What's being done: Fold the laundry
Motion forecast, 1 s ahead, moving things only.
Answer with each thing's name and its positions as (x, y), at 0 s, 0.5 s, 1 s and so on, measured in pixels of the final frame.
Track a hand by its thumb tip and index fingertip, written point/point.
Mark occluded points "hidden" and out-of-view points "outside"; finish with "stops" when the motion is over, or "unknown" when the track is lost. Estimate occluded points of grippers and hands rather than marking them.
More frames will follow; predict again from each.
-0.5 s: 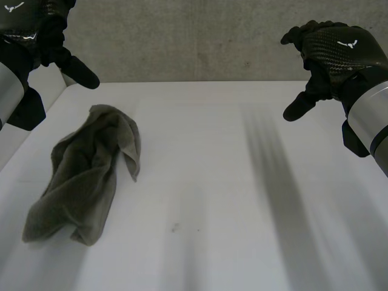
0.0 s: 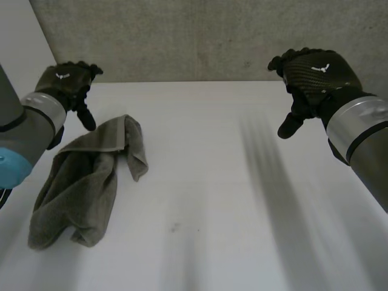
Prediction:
gray towel: (87, 181) (93, 180) (189, 196)
left black robot hand: (92, 127)/(100, 72) (104, 153)/(114, 127) (220, 190)/(244, 147)
right black robot hand: (282, 135)/(270, 67) (283, 138)/(269, 78) (321, 113)/(313, 50)

